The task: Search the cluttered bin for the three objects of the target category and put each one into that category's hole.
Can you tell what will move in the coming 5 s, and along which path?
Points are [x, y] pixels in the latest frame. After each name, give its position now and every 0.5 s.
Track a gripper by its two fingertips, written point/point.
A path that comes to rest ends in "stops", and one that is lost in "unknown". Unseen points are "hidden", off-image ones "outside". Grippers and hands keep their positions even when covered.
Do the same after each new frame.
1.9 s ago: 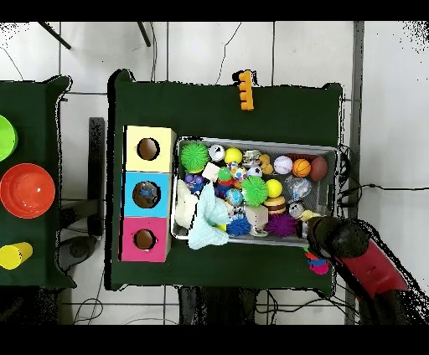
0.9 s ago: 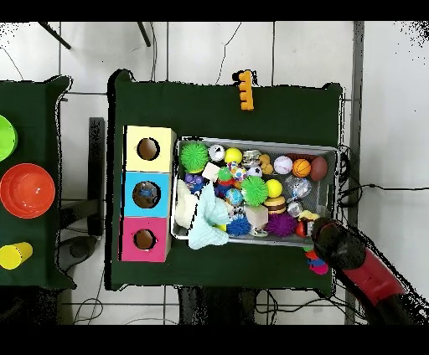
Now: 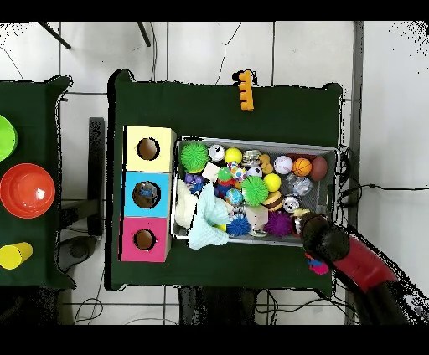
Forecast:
red plastic bowl: [27, 191] [27, 191] [27, 191] [27, 191] [27, 191] [27, 191] [32, 187] [35, 186] [38, 185] [96, 182] hidden
yellow plastic cup: [15, 255] [15, 255] [15, 255] [15, 255] [14, 252] [25, 236] [22, 235] [19, 233] stops
red ball: [304, 228] [306, 230] [310, 230] stops
gripper: [298, 217]/[310, 215] [297, 217]/[310, 215] [309, 198]/[322, 196] [315, 180]/[328, 178] [314, 172]/[327, 170] [310, 170]/[323, 168] [312, 169]/[324, 167] [311, 170]/[323, 168] [309, 174]/[322, 172] [303, 183]/[315, 181] [297, 191]/[309, 189]

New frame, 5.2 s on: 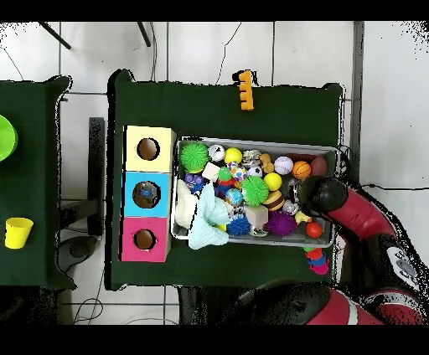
gripper: [297, 192]/[309, 190] [296, 192]/[308, 190] [299, 194]/[311, 192] [302, 193]/[314, 191] [303, 193]/[315, 191] [303, 193]/[315, 191] [303, 195]/[315, 193] [291, 191]/[302, 191] [296, 208]/[308, 210] [302, 220]/[314, 222] [305, 220]/[317, 222]

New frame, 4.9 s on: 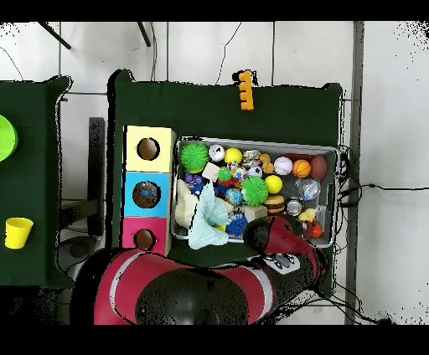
yellow plush duck: [308, 215] [313, 214] [313, 213] [314, 211] hidden hidden hidden [311, 203] [311, 203] hidden hidden
gripper: [304, 221]/[315, 223] [311, 218]/[322, 219] [312, 217]/[323, 219] [313, 210]/[325, 212] [315, 194]/[327, 195] [317, 179]/[329, 180] [311, 176]/[323, 176] [306, 178]/[318, 178] [305, 180]/[317, 180] [305, 174]/[317, 173] [305, 171]/[316, 170]

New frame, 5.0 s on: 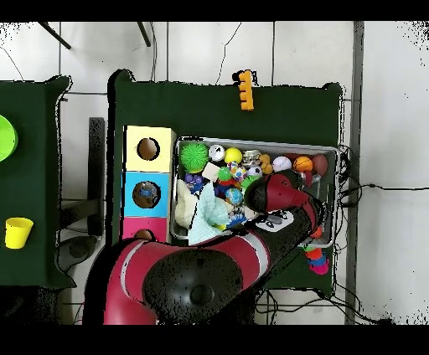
plastic-wrapped blue ball: [312, 184] [312, 184] [316, 184] [318, 186] [317, 186] [316, 188] [315, 190] [315, 192] [315, 192] stops
gripper: [305, 171]/[316, 170] [307, 171]/[318, 170] [317, 174]/[317, 174] [315, 176]/[315, 176] [314, 176]/[314, 176] [317, 177]/[317, 177] [322, 185]/[322, 185] [327, 189]/[327, 189] [327, 186]/[327, 186] [331, 194]/[331, 194] [329, 204]/[329, 204]

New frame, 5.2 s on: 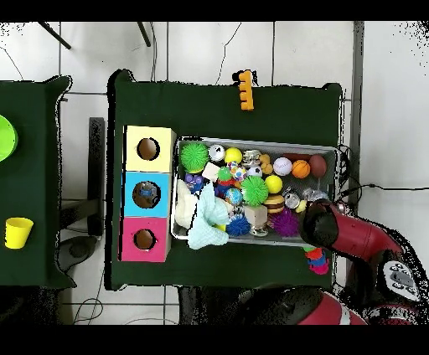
yellow ball: [273, 184] [273, 184] [273, 184] [273, 184] [273, 184] [273, 184] [273, 184] [273, 184] [272, 183] [269, 183] [265, 186]
yellow plush duck: [304, 206] [304, 205] [305, 204] [305, 204] [304, 206] hidden hidden hidden hidden [313, 203] hidden
plastic-wrapped blue ball: [315, 196] [315, 194] [315, 191] [312, 190] [306, 189] stops
gripper: [329, 203]/[329, 203] [328, 200]/[328, 200] [329, 196]/[329, 196] [327, 196]/[327, 196] [314, 191]/[327, 190] [310, 190]/[323, 189] [309, 191]/[321, 190] [302, 192]/[314, 190] [288, 181]/[299, 176] [288, 183]/[299, 177] [277, 189]/[286, 182]

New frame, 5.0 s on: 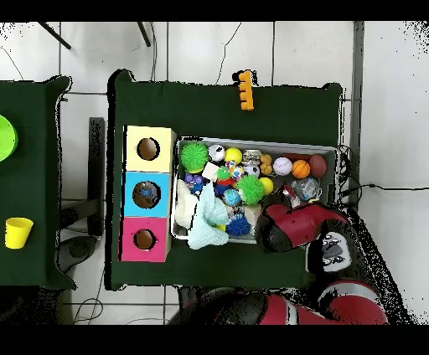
small silver can: hidden [293, 199] [304, 202] hidden hidden hidden hidden hidden [302, 210] stops
yellow plush duck: hidden [313, 205] [316, 206] hidden hidden hidden hidden hidden hidden hidden [314, 216]
plastic-wrapped blue ball: [306, 189] [306, 188] [308, 186] [308, 186] [311, 190] [306, 191] [302, 189] [300, 189] [297, 188] stops
gripper: [276, 190]/[285, 182] [272, 197]/[281, 190] [293, 195]/[302, 189] [311, 192]/[321, 186] [315, 195]/[325, 191] [317, 198]/[327, 194] [318, 198]/[328, 194] [316, 197]/[328, 194] [315, 195]/[328, 194] [315, 194]/[327, 195] [312, 193]/[324, 194]

